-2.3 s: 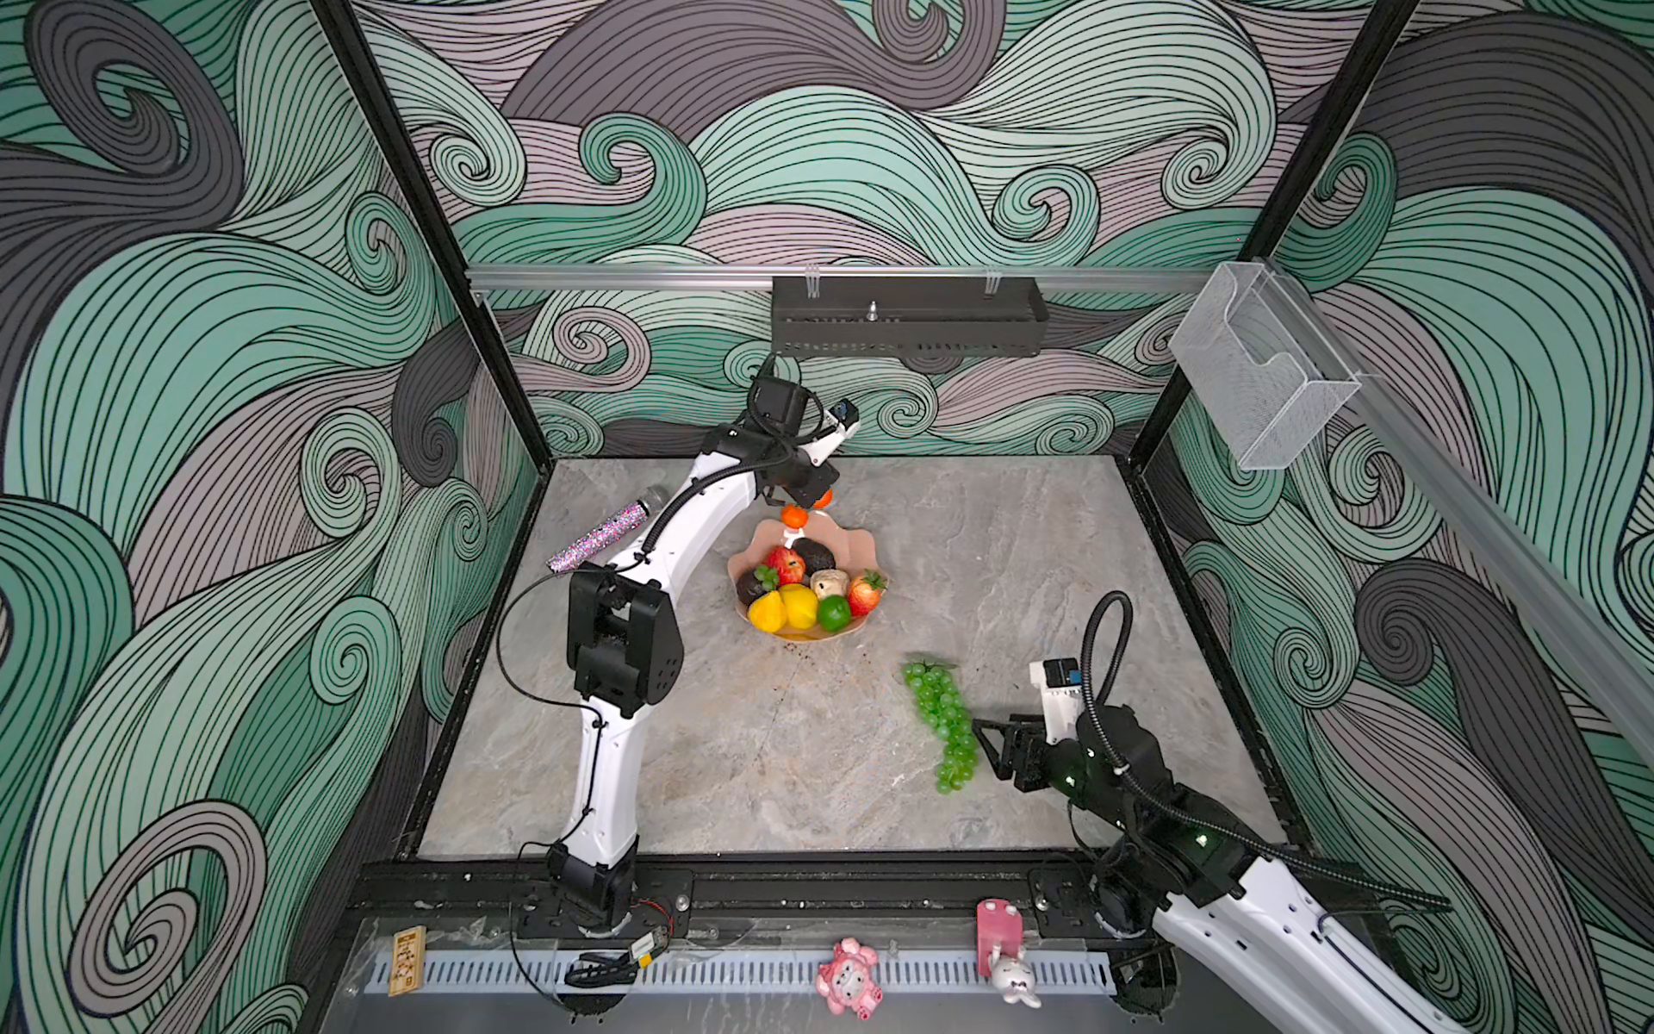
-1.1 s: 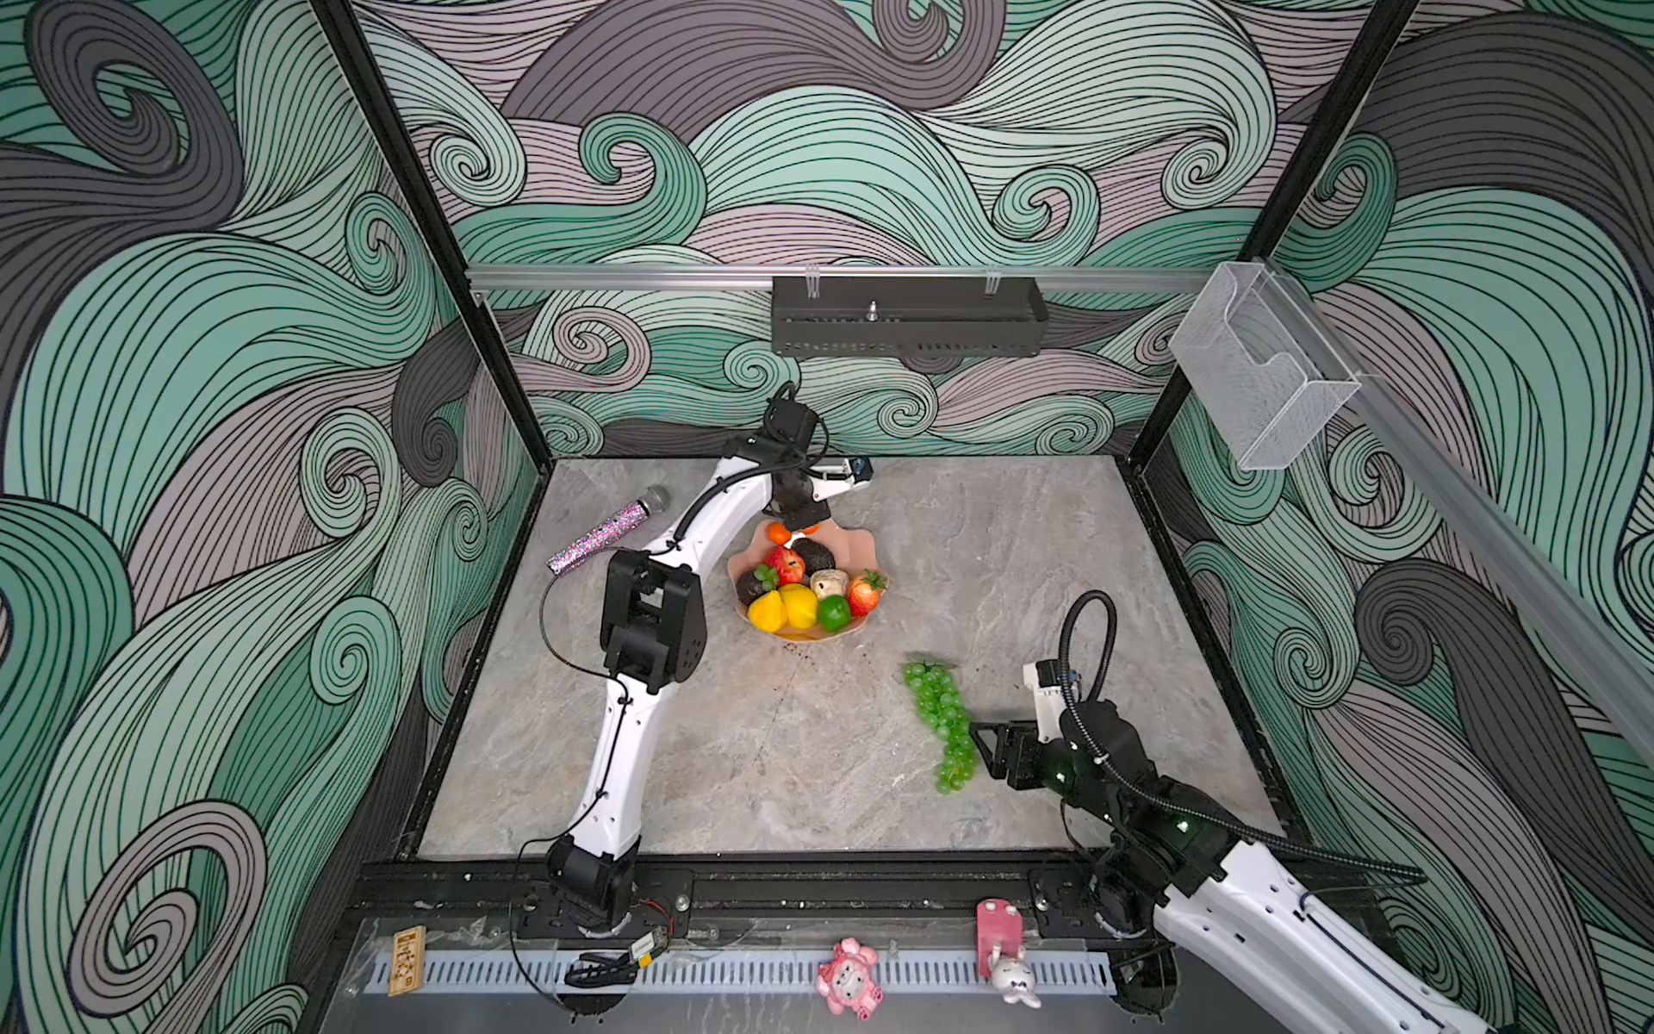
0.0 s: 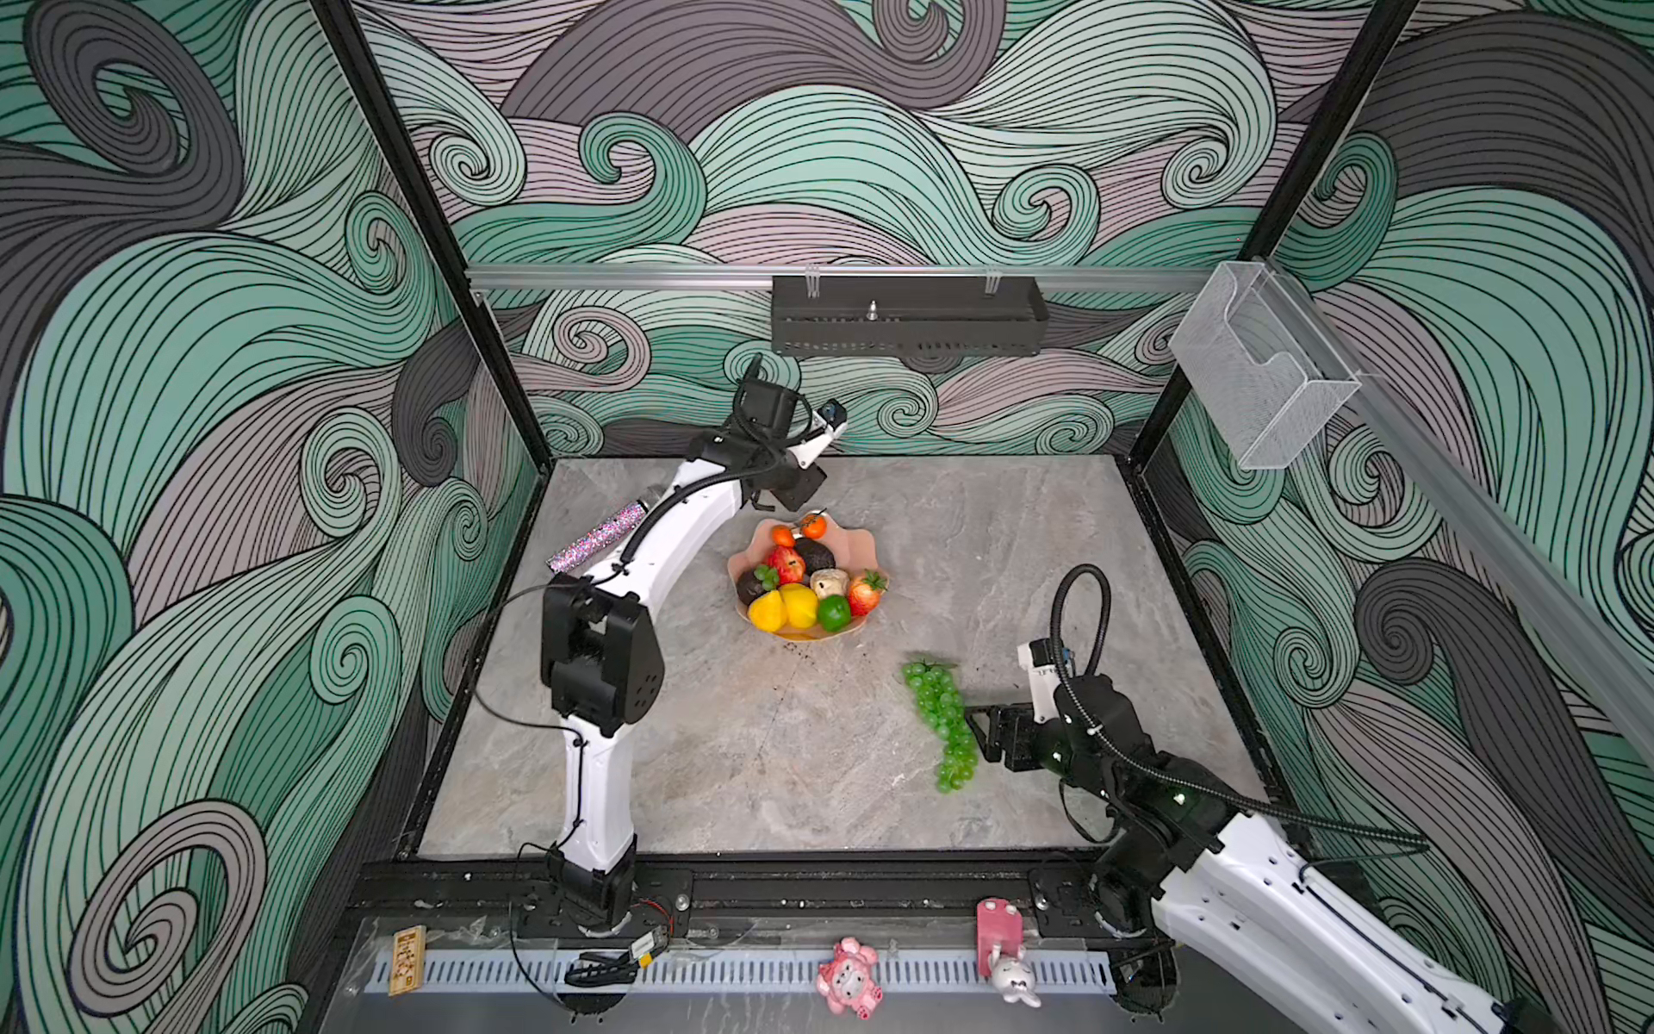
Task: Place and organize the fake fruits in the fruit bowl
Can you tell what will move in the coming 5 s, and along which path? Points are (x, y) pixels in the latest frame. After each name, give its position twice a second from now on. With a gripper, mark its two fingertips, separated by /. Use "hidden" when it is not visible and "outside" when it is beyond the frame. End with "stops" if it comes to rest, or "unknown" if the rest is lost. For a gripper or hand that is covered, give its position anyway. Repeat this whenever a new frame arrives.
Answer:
green grape bunch: (943, 721) (943, 723) (944, 724) (952, 726) (959, 718) (964, 713) (967, 718) (965, 719) (955, 728) (939, 740) (902, 698)
robot's left gripper: (801, 465)/(822, 485) (696, 585)/(743, 586) (666, 649)/(713, 641) stops
robot's right gripper: (966, 714)/(1010, 711) (937, 691)/(986, 678) (911, 694)/(967, 666) (940, 676)/(996, 655) (981, 680)/(1037, 678) (992, 665)/(1047, 668) (957, 636)/(998, 631) (963, 650)/(980, 647) (951, 658)/(953, 658) (895, 681)/(896, 680) (902, 653)/(903, 652)

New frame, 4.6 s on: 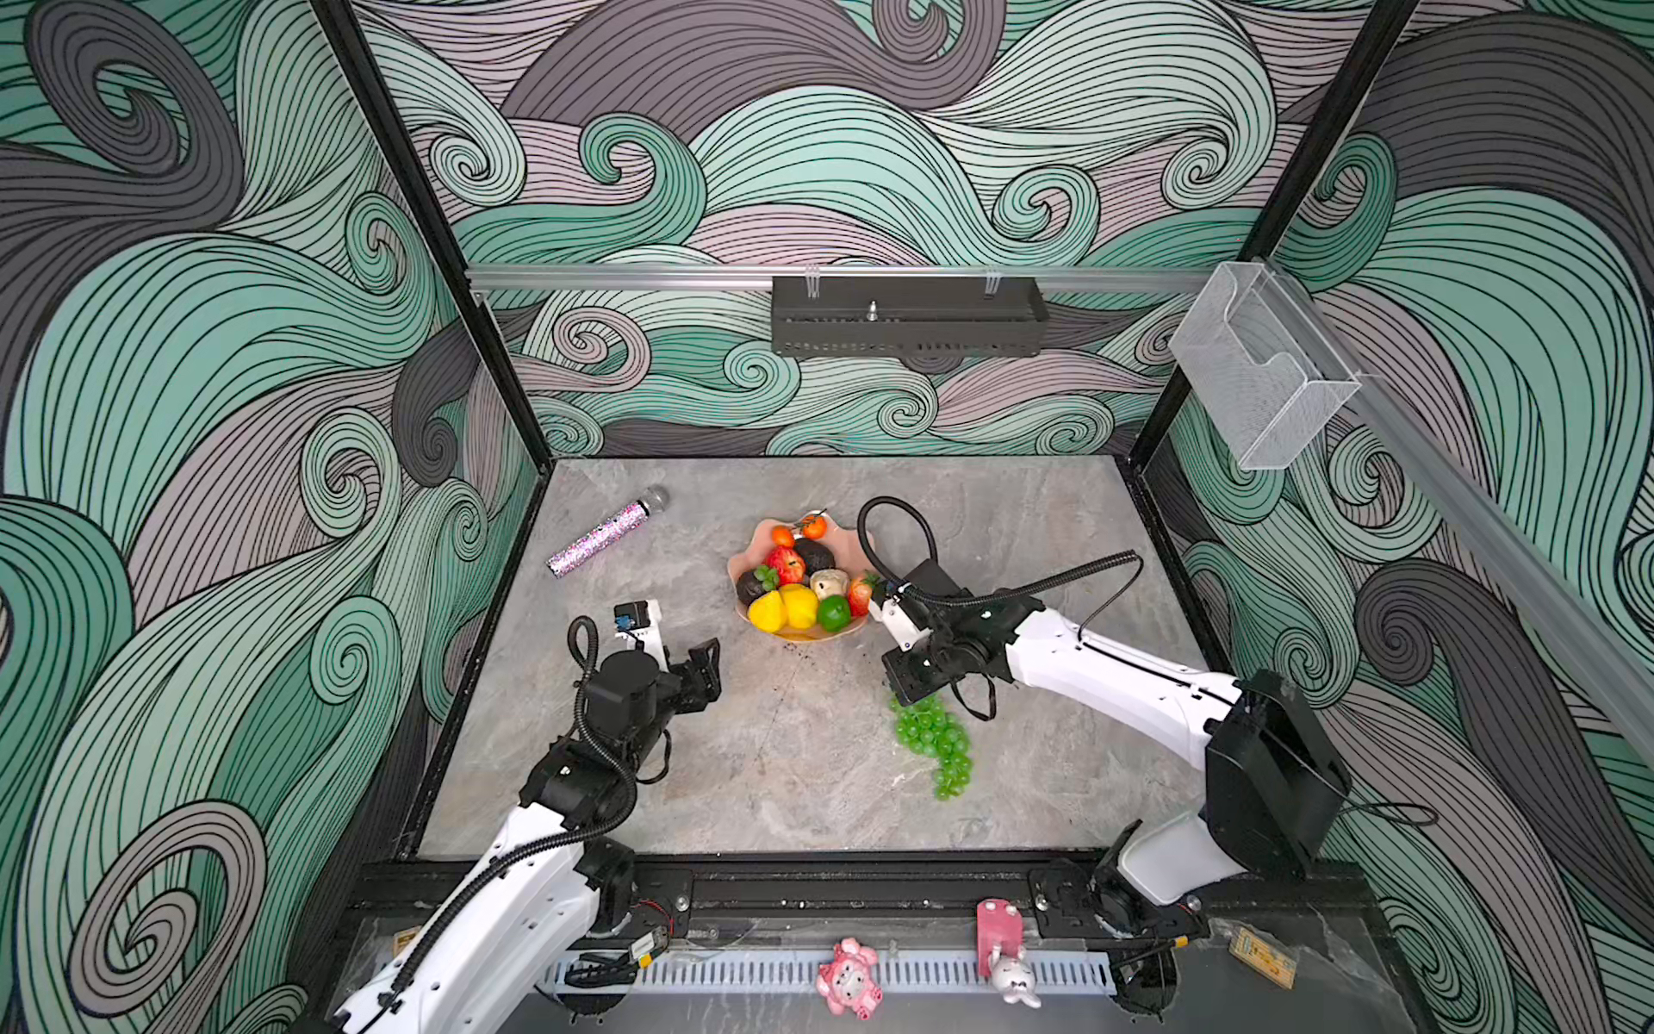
green grape bunch: (936, 742) (894, 688) (876, 591) (860, 542) (856, 532) (861, 543) stops
robot's right gripper: (892, 681)/(894, 681) (903, 634)/(904, 634) (888, 542)/(890, 542) (866, 482)/(867, 481) (861, 462)/(863, 462) (864, 495)/(865, 495) (863, 501)/(864, 501) (845, 510)/(847, 509) (834, 514)/(835, 514) (829, 517)/(837, 516) (817, 525)/(834, 519)

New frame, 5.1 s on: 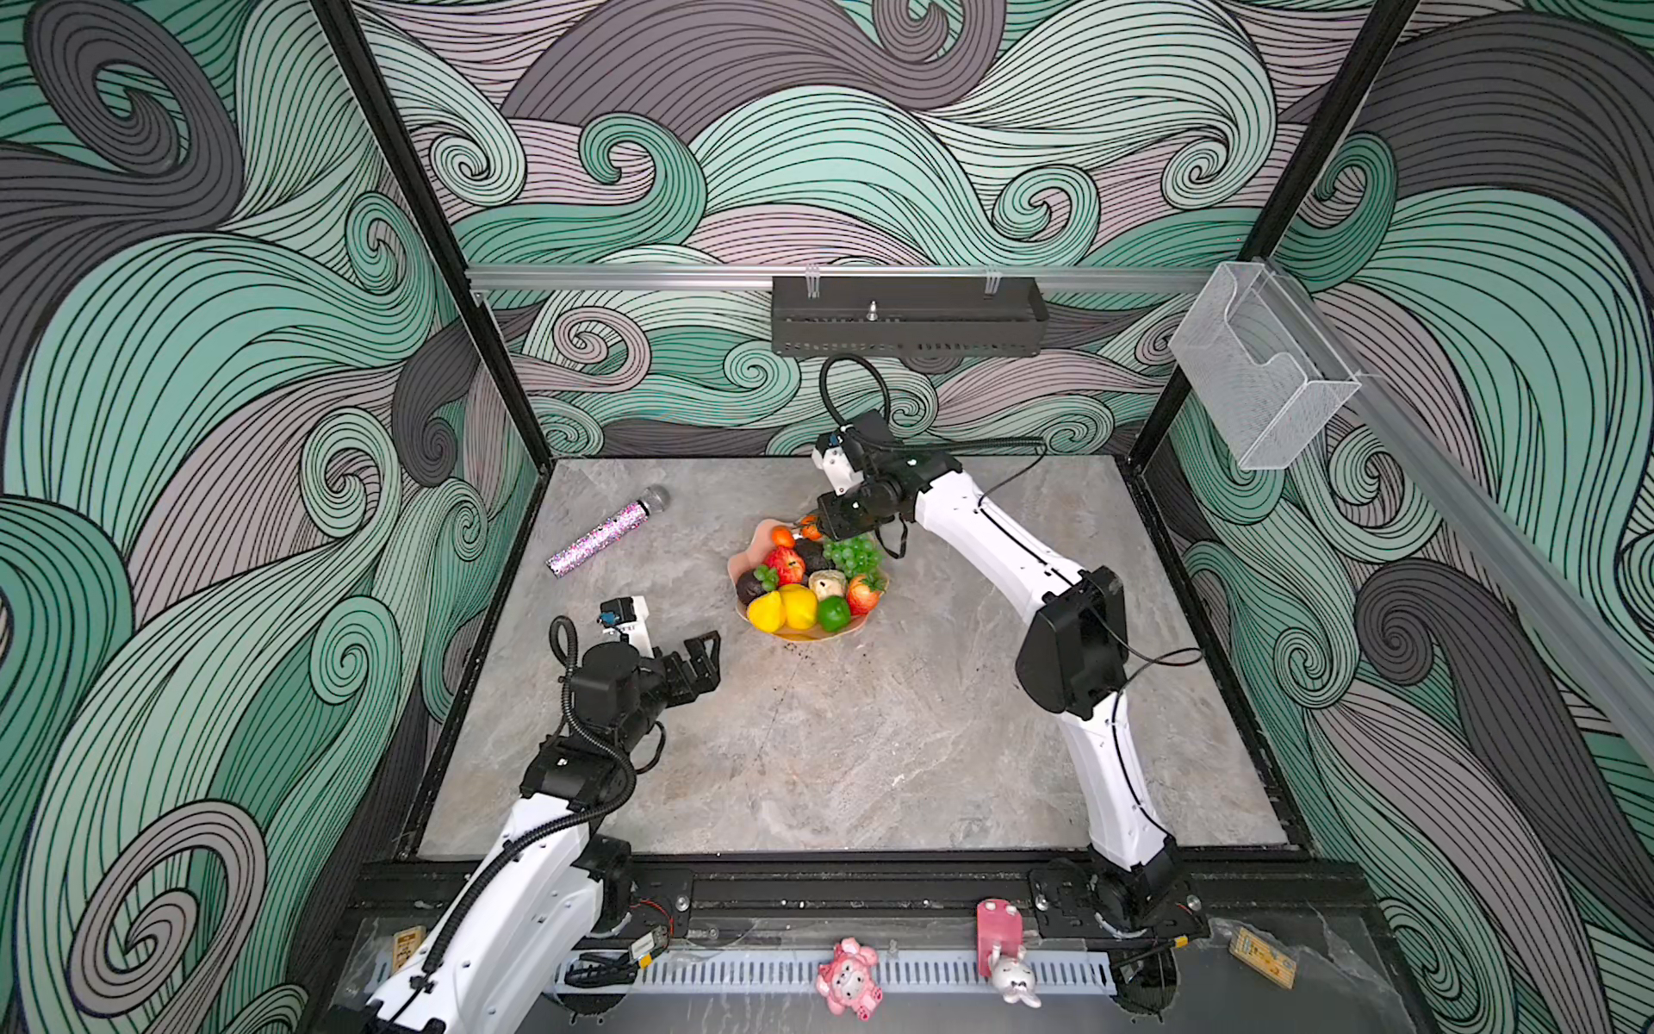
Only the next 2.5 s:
robot's left gripper: (661, 651)/(716, 635) (646, 651)/(702, 628) (559, 658)/(616, 611) (553, 644)/(618, 618) (589, 604)/(650, 592) (596, 606)/(657, 596)
robot's right gripper: (820, 525)/(838, 520) (919, 549)/(958, 534) (1049, 610)/(1124, 623) (1063, 616)/(1132, 631) (1040, 593)/(1104, 601) (1035, 592)/(1098, 598)

